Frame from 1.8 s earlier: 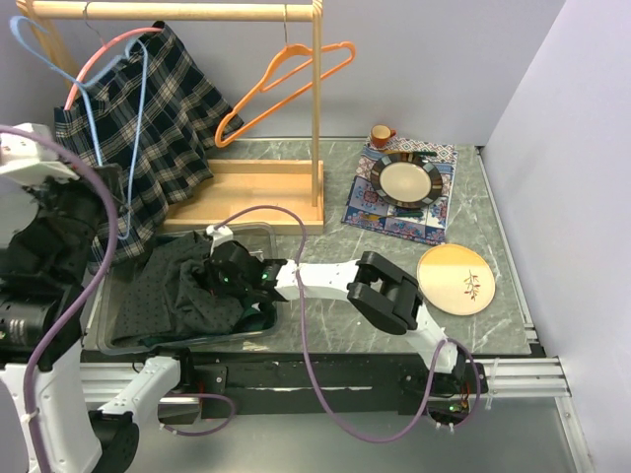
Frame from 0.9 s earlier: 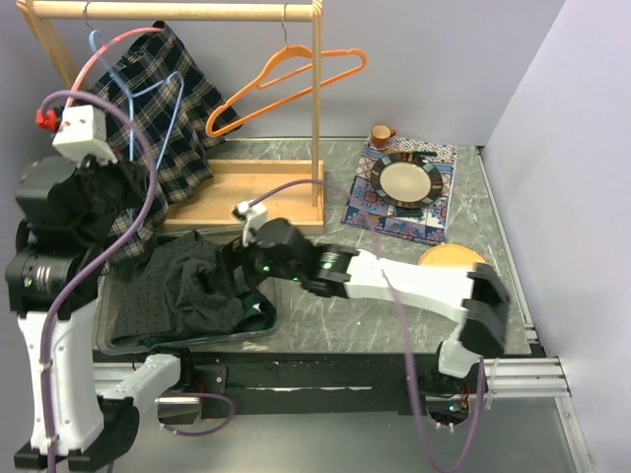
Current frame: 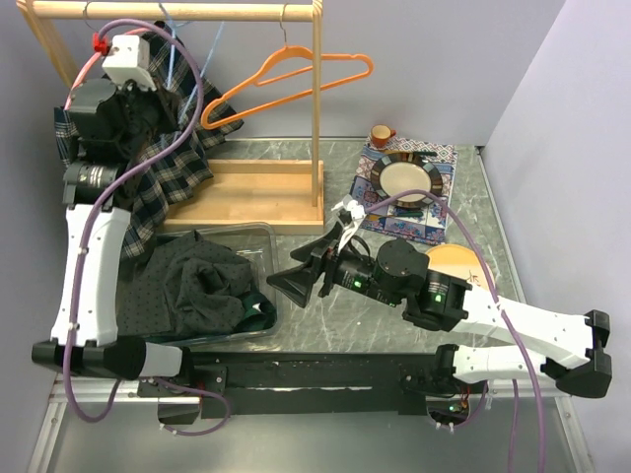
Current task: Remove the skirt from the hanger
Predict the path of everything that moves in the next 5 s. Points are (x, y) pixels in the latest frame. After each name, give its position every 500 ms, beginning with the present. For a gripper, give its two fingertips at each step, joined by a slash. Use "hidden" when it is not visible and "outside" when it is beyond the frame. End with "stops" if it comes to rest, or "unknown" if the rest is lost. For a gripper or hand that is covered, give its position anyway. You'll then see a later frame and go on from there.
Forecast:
navy plaid skirt: (140, 143) (140, 143) (140, 143) (140, 143) (145, 144) (150, 146) (152, 148) (148, 148) (150, 145) stops
light blue hanger: (187, 67) (231, 71) (229, 81) (234, 90) (223, 90) (225, 88) (229, 85) (218, 86) (224, 82) (215, 85) (214, 85)
orange plastic hanger: (286, 82) (298, 76) (287, 83) (291, 85) (284, 87) stops
robot's left gripper: (180, 94)/(180, 94) (222, 107)/(222, 107) (204, 107)/(229, 109) (136, 101)/(184, 98) (46, 87)/(94, 76) (97, 99)/(125, 96) (111, 88)/(122, 88) (118, 81)/(121, 81) (121, 74)/(124, 73) (121, 71)/(124, 70) (115, 63)/(118, 63)
robot's right gripper: (268, 276)/(290, 253) (282, 268)/(302, 244) (283, 268)/(302, 245) (287, 270)/(305, 247) (286, 280)/(306, 257) (283, 273)/(305, 249) (287, 275)/(308, 250) (289, 271)/(310, 246) (287, 265)/(310, 240) (294, 260)/(317, 237) (295, 252)/(319, 229)

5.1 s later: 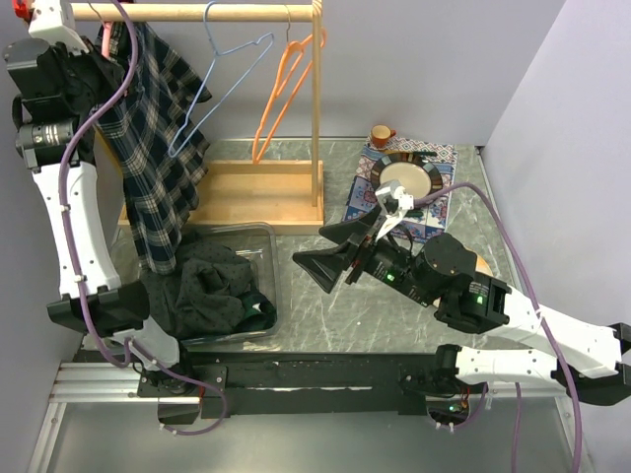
navy plaid skirt: (154, 142) (151, 151) (148, 162) (146, 166) (135, 153) (138, 162) (142, 170) (170, 176) (166, 159) (175, 174) (190, 165)
pink arched hanger: (107, 65) (100, 71) (95, 80) (85, 90) (61, 94) (69, 105) (79, 116) (100, 130) (95, 124) (104, 145) (126, 148)
light blue hanger: (214, 85) (222, 85) (220, 84) (225, 86) stops
robot's left gripper: (114, 66)/(118, 65) (107, 81)/(111, 80) (102, 95)/(105, 94) (92, 119)/(96, 117) (70, 122)/(74, 121) (77, 131)/(80, 130) (86, 136)/(89, 135) (109, 152)/(112, 150) (114, 152)/(116, 151) (132, 186)/(134, 185) (144, 192)/(146, 190)
robot's right gripper: (294, 252)/(318, 228) (295, 252)/(319, 230) (282, 238)/(308, 216) (233, 237)/(262, 215) (155, 270)/(192, 237) (134, 275)/(174, 241) (165, 259)/(165, 259) (209, 261)/(209, 261) (221, 233)/(221, 233) (245, 247)/(245, 247) (260, 247)/(260, 247)

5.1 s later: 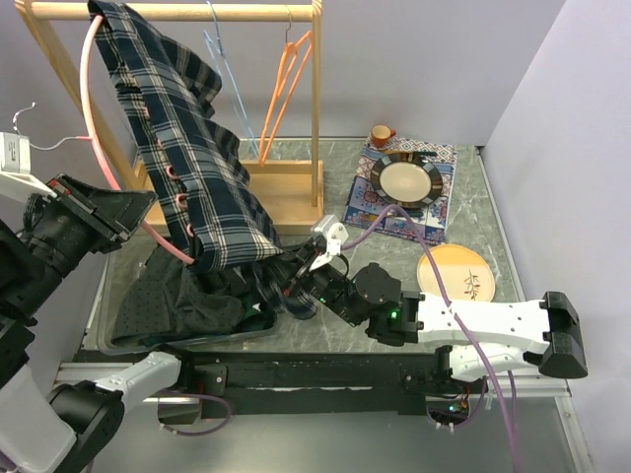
navy plaid skirt: (192, 163) (226, 192) (247, 268) (293, 281) (293, 296) (307, 302) (313, 307) (309, 306) (299, 287) (233, 265) (206, 283)
pink arched hanger: (130, 148) (113, 167) (50, 208) (109, 164) (128, 118) (127, 101) (130, 90) (142, 86) (139, 81) (147, 84) (146, 81)
robot's left gripper: (145, 192)/(147, 190) (109, 206)/(111, 205) (75, 222)/(77, 222) (150, 150)/(153, 149) (156, 105)/(159, 103) (141, 82)/(142, 80) (142, 70)/(143, 69) (132, 80)/(147, 64) (82, 126)/(113, 102) (52, 159)/(90, 130) (15, 162)/(51, 123)
robot's right gripper: (261, 245)/(261, 245) (300, 224)/(300, 224) (269, 222)/(269, 222) (278, 207)/(278, 207) (296, 234)/(296, 234) (315, 240)/(315, 240) (324, 241)/(324, 241) (310, 241)/(310, 241) (305, 200)/(305, 200) (203, 185)/(203, 185) (193, 214)/(193, 214)

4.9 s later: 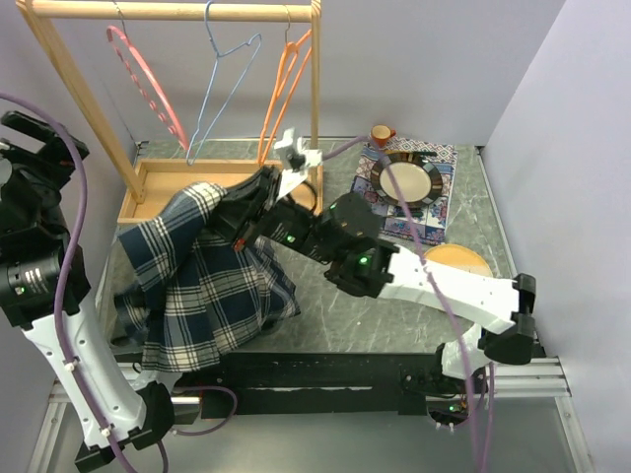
navy plaid skirt: (205, 281) (209, 291) (209, 291) (211, 288) (211, 288) (211, 288) (211, 289) (196, 286) stops
robot's left gripper: (19, 161)/(55, 123) (49, 175)/(81, 140) (92, 224)/(106, 185) (120, 244)/(137, 208) (165, 250)/(193, 223) (202, 254)/(240, 240) (237, 292)/(274, 293) (200, 262)/(200, 261) (201, 272)/(201, 272) (166, 240)/(190, 213) (166, 297)/(184, 269)
robot's right gripper: (184, 200)/(184, 200) (209, 255)/(209, 255) (197, 257)/(215, 249) (217, 237)/(246, 227) (263, 263)/(292, 259) (293, 251)/(322, 249) (320, 255)/(346, 254) (327, 248)/(352, 247) (325, 251)/(349, 251) (327, 251)/(350, 250) (325, 257)/(348, 256)

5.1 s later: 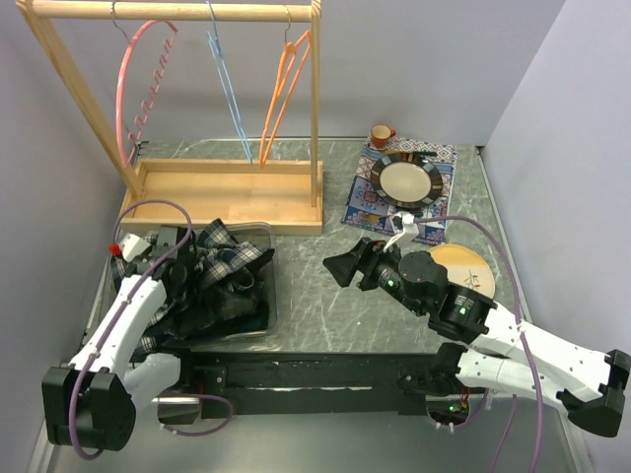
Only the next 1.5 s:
robot's left gripper: (164, 294)/(183, 264) (134, 245)/(156, 211) (204, 209)/(228, 202) (264, 206)/(282, 219)
robot's right gripper: (325, 258)/(349, 258) (337, 240)/(365, 241) (363, 207)/(395, 214) (374, 209)/(400, 215)

